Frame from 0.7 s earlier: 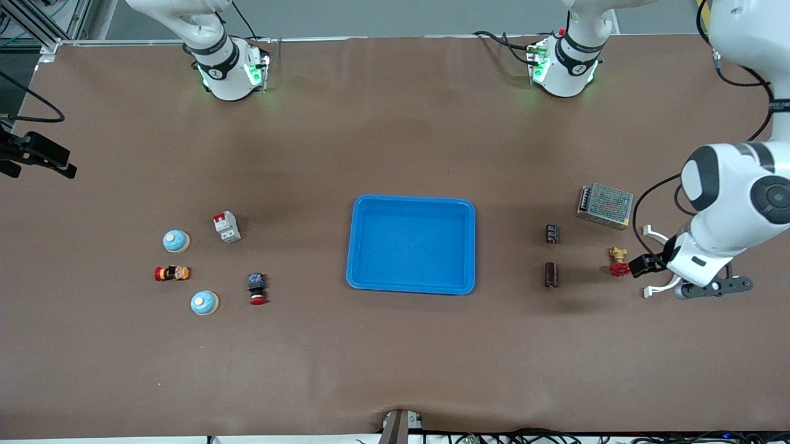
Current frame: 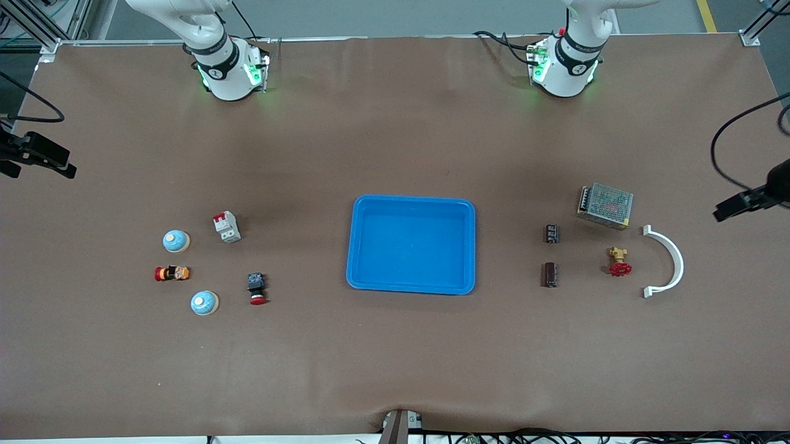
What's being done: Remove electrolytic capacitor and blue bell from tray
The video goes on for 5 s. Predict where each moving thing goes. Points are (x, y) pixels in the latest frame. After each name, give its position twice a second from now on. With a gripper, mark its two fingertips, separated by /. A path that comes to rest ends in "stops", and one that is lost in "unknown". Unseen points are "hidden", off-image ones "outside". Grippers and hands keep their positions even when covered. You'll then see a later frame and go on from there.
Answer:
robot's left gripper: (718, 217)/(761, 204) (703, 194)/(753, 187) (656, 193)/(707, 192) (643, 192)/(694, 190) (643, 188)/(695, 187) (646, 180)/(699, 181) (649, 167)/(703, 170) (650, 161)/(703, 166) (661, 163)/(718, 166) (659, 163)/(716, 167) (655, 165)/(710, 169)

